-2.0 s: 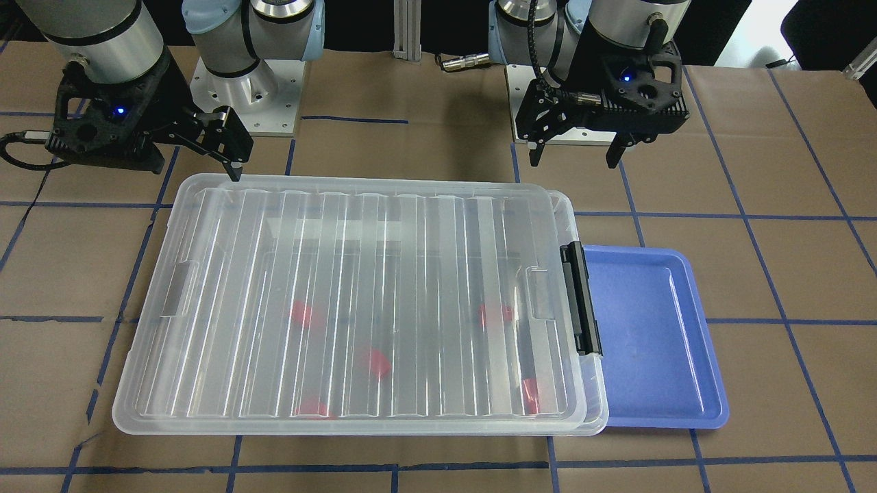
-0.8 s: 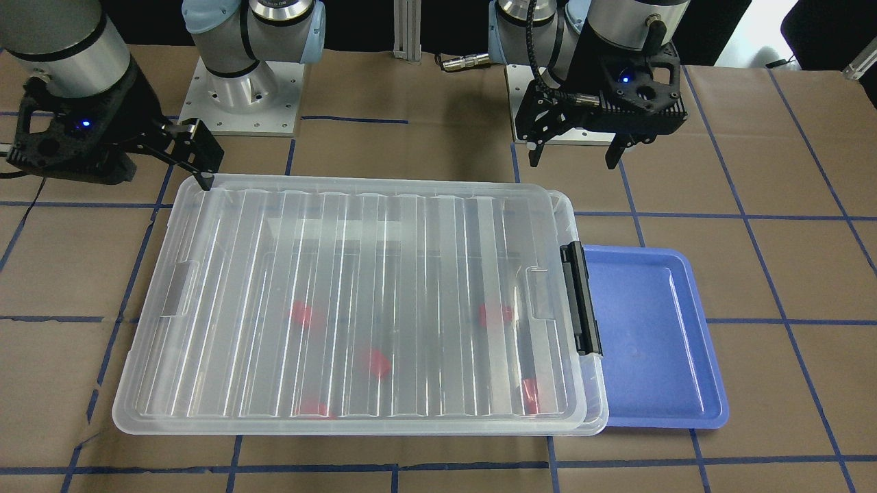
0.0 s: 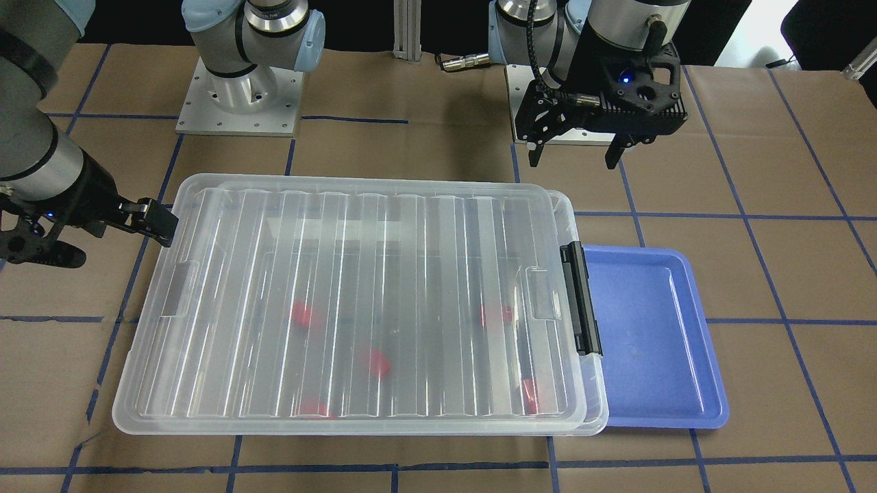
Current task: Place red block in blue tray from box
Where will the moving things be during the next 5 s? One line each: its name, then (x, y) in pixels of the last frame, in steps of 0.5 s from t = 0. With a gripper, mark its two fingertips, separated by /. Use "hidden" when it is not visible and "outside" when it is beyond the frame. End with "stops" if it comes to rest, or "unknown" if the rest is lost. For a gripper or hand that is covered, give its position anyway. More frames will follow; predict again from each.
clear plastic box lid: (356, 301) (337, 300) (318, 299) (299, 299) (259, 296) (226, 294) (216, 294) (206, 293) stops
robot's left gripper: (605, 164)/(535, 162) (604, 164)/(535, 162) (605, 164)/(535, 162) (605, 165)/(535, 163) (601, 178)/(532, 165) (589, 196)/(532, 159) (567, 222)/(532, 174) (541, 275)/(526, 223) (514, 324)/(506, 273) (502, 342)/(497, 294) (498, 341)/(494, 309)
robot's right gripper: (168, 239)/(105, 229) (177, 250)/(118, 241) (165, 253)/(107, 246) (126, 251)/(66, 246) (83, 245)/(22, 240) (45, 240)/outside (25, 232)/outside (23, 224)/outside (93, 207)/(24, 193) (199, 182)/(127, 169) (232, 174)/(161, 163)

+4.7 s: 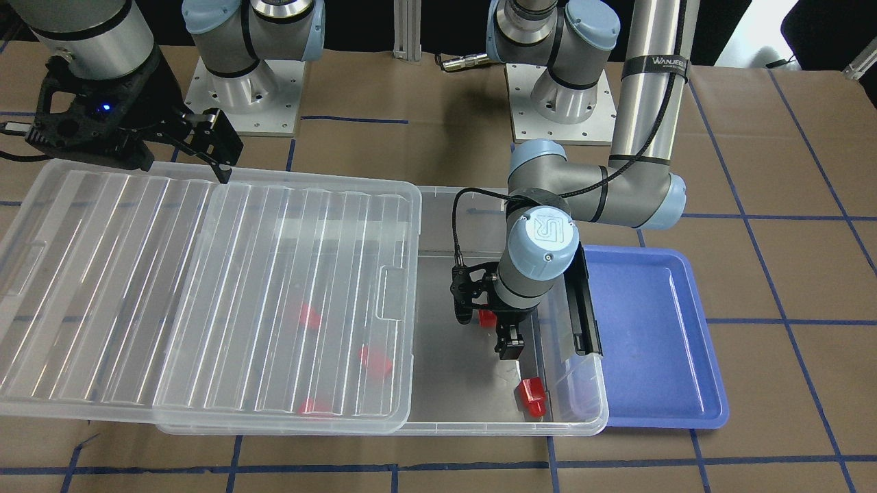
clear plastic box lid: (201, 293) (201, 293) (201, 293) (201, 293) (201, 293) (201, 293) (201, 293) (201, 293) (201, 293) (207, 292) (227, 292)
red block: (495, 315) (496, 322) (539, 312) (604, 293) (670, 275) (648, 294) (627, 311) stops
robot's left gripper: (499, 346)/(494, 301) (498, 336)/(495, 315) (510, 308)/(507, 290) (583, 280)/(576, 260) (673, 286)/(666, 266) (643, 307)/(637, 289) (629, 320)/(624, 303) (633, 329)/(622, 293) (651, 290)/(635, 240) (665, 211)/(649, 155) (675, 186)/(640, 134)
robot's right gripper: (222, 177)/(151, 165) (235, 172)/(164, 161) (236, 172)/(164, 161) (227, 178)/(156, 166) (140, 189)/(67, 177) (7, 198)/outside outside outside outside (5, 237)/outside (34, 236)/outside

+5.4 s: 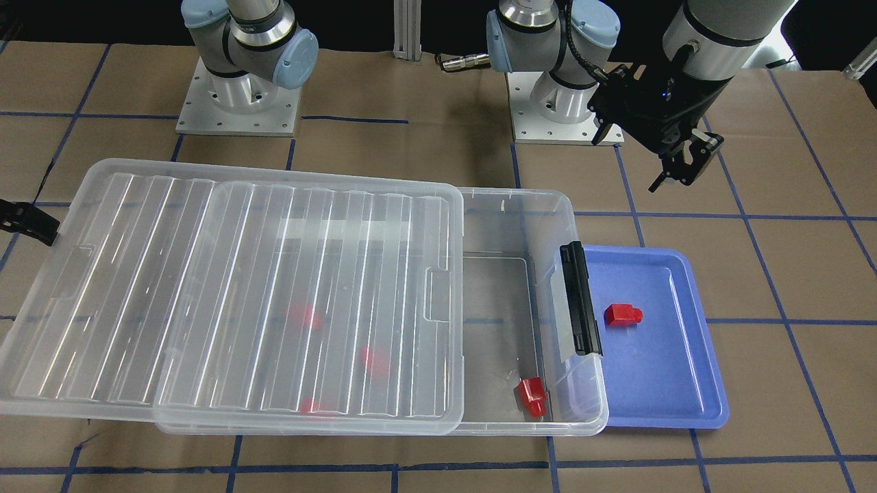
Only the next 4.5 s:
clear plastic box lid: (249, 293) (277, 296) (304, 299) (325, 300) (342, 300) (359, 300) stops
robot's left gripper: (650, 187)/(599, 145) (626, 192)/(558, 173) (618, 179)/(550, 178) stops
robot's right gripper: (53, 240)/outside (80, 247)/(20, 233) (106, 252)/(48, 236) (139, 251)/(84, 232) (160, 251)/(106, 232) (159, 252)/(104, 233) (156, 235)/(92, 217) (231, 189)/(162, 179) (244, 169)/(176, 162) (250, 164)/(182, 159)

